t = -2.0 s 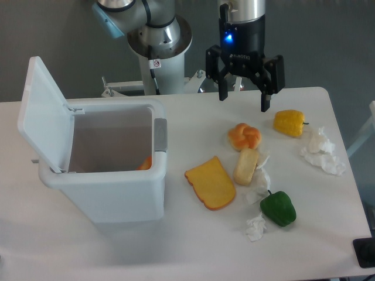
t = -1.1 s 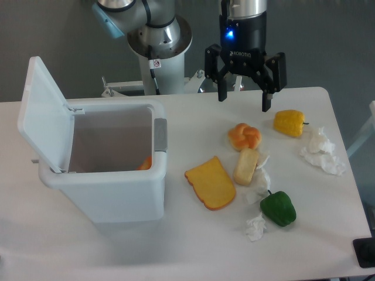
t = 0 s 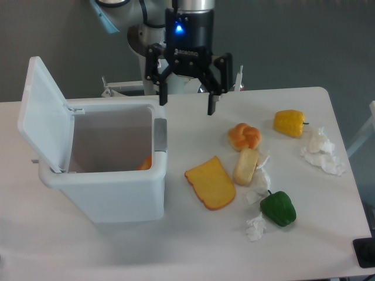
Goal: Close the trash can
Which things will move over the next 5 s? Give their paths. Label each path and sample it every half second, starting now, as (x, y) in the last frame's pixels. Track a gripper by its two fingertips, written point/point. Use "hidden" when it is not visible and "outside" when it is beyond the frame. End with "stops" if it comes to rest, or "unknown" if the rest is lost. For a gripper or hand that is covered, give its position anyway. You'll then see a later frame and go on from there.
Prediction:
white trash can lid: (46, 116) (46, 116) (46, 116) (46, 116) (46, 116) (46, 116) (46, 116) (47, 116) (51, 116) (61, 118) (74, 121)
gripper: (205, 112)/(161, 104) (182, 105)/(133, 99) (146, 94)/(94, 81) (93, 89)/(40, 64) (75, 89)/(21, 62) (73, 94)/(20, 67) (64, 101)/(12, 74) (67, 104)/(15, 78) (78, 108)/(27, 85) (108, 109)/(57, 95) (124, 109)/(74, 100)

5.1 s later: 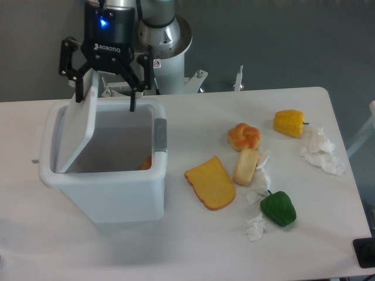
white trash can lid: (77, 121) (86, 125) (92, 129) (97, 132) (99, 135) (100, 136) (101, 137) stops
gripper: (133, 109)/(84, 101) (147, 108)/(99, 103) (155, 114)/(108, 110) (168, 117)/(122, 113) (170, 123)/(125, 119) (180, 125)/(135, 123) (183, 128)/(139, 127) (185, 130)/(141, 128) (189, 134)/(145, 132) (189, 137)/(146, 135) (190, 140)/(148, 138)

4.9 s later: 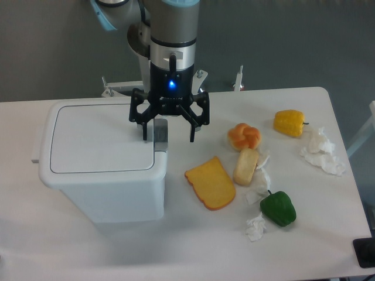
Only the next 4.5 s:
gripper: (190, 139)/(147, 137) (190, 139)/(148, 137) (190, 139)/(147, 137) (190, 140)/(147, 138) (190, 140)/(148, 138) (192, 138)/(149, 136) (204, 137)/(161, 134) (220, 135)/(178, 129) (243, 129)/(202, 122) (274, 101)/(238, 89)

